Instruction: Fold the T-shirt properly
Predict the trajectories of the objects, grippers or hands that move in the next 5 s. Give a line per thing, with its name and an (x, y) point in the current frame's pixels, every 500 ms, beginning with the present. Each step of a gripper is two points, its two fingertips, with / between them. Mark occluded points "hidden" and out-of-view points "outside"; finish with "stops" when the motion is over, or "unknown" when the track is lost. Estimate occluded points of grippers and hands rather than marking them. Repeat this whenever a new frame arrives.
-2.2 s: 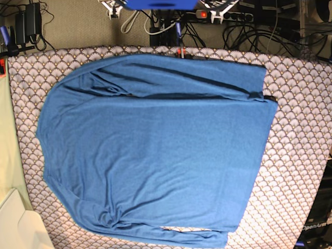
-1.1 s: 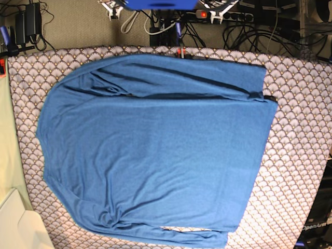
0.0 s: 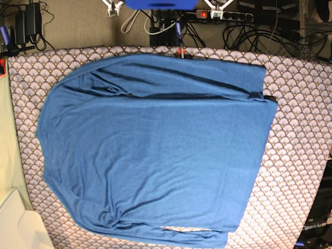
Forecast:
robot's left gripper: outside outside (239, 17)/(235, 16) (270, 49)/(252, 49) (272, 65)/(255, 66) (272, 69)/(255, 70) (270, 73)/(254, 74) (263, 77)/(250, 79) (257, 78)/(256, 78) stops
robot's right gripper: outside outside (92, 16)/(89, 16) (94, 34)/(80, 36) (94, 53)/(80, 55) (94, 56)/(79, 57) (94, 56)/(79, 57) (94, 54)/(80, 56) (103, 54)/(88, 57) (104, 69)/(90, 72) (101, 62)/(88, 64)

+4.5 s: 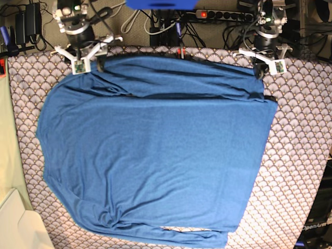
blue long-sleeved T-shirt: (151, 149) (151, 149) (151, 150) (151, 151) (151, 155) (150, 160) (150, 162) stops
robot's left gripper: (257, 78)/(256, 78) (257, 77)/(256, 77) (257, 76)/(256, 76) (257, 80)/(256, 80) (274, 97)/(273, 97) (273, 115)/(272, 115) (271, 126)/(270, 127) (275, 129)/(274, 129) (274, 125)/(273, 125) (274, 126)/(274, 126) (270, 137)/(269, 137)
robot's right gripper: (103, 70)/(89, 72) (101, 63)/(88, 64) (97, 66)/(94, 67) (93, 78)/(92, 78) (92, 95)/(91, 95) (94, 116)/(93, 116) (91, 126)/(90, 126) (96, 133)/(95, 133) (97, 136)/(97, 136) stops

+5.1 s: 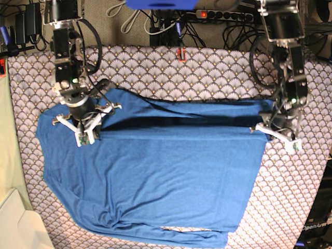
robot's left gripper: (269, 138)/(268, 138) (274, 137)/(261, 142) (275, 107)/(262, 110) (276, 111)/(263, 114) (275, 103)/(262, 107) (270, 105)/(266, 106) (269, 105)/(267, 106) (269, 107)/(267, 108) (273, 107)/(271, 108) (279, 104)/(277, 105) (284, 94)/(282, 94)
robot's right gripper: (98, 136)/(98, 136) (98, 135)/(98, 135) (103, 131)/(93, 133) (105, 130)/(91, 133) (107, 116)/(93, 120) (109, 98)/(94, 102) (114, 96)/(100, 100) (114, 95)/(100, 99) (105, 96)/(104, 97) (104, 90)/(103, 91) (106, 74)/(105, 75)

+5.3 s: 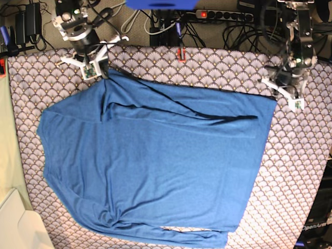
blue long-sleeved T-shirt: (151, 158) (151, 158) (151, 158) (152, 156) (155, 150) (158, 142) (160, 137) (159, 142) (158, 148) (157, 150) (157, 151)
robot's left gripper: (276, 94)/(273, 94) (286, 105)/(266, 108) (277, 102)/(258, 106) (271, 103)/(268, 104) (271, 90)/(271, 90) (283, 74)/(283, 75) (286, 72)/(285, 73) (286, 90)/(285, 90) (287, 109)/(286, 109) (282, 117)/(282, 117) (280, 122)/(279, 122)
robot's right gripper: (107, 76)/(106, 76) (107, 78)/(106, 78) (106, 80)/(105, 80) (106, 80)/(105, 80) (103, 69)/(102, 69) (105, 54)/(104, 54) (106, 48)/(105, 48) (104, 67)/(103, 67) (106, 97)/(105, 97) (105, 111)/(104, 111) (107, 120)/(106, 120)

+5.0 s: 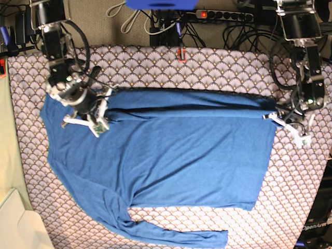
robot's left gripper: (280, 122)/(280, 122) (282, 127)/(282, 128) (282, 129)/(282, 129) (283, 134)/(281, 134) (295, 132)/(269, 138) (289, 106)/(264, 114) (286, 114)/(261, 122) (281, 116)/(255, 122) (271, 118)/(264, 120) (270, 117)/(267, 118) (270, 117)/(269, 118)
robot's right gripper: (108, 119)/(107, 120) (109, 123)/(108, 123) (108, 126)/(108, 127) (111, 125)/(105, 129) (105, 124)/(93, 133) (74, 108)/(61, 114) (63, 106)/(50, 111) (54, 107)/(41, 112) (54, 107)/(41, 111) (57, 99)/(44, 103) (60, 92)/(48, 96)

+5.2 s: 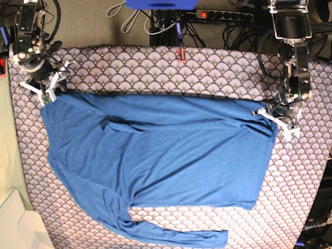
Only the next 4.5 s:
blue long-sleeved T-shirt: (157, 154) (157, 154) (158, 148) (159, 143) (160, 137) (162, 129) (163, 125) stops
robot's left gripper: (270, 117)/(269, 118) (270, 117)/(269, 118) (274, 114)/(273, 114) (276, 106)/(275, 106) (278, 95)/(277, 95) (284, 86)/(283, 86) (286, 83)/(285, 83) (293, 82)/(279, 82) (305, 95)/(288, 97) (302, 146)/(286, 152)
robot's right gripper: (66, 89)/(54, 94) (65, 98)/(53, 103) (57, 97)/(56, 98) (58, 86)/(57, 87) (49, 78)/(48, 78) (51, 67)/(51, 68) (53, 61)/(52, 62) (57, 57)/(46, 64) (29, 86)/(17, 92) (51, 152)/(40, 156)

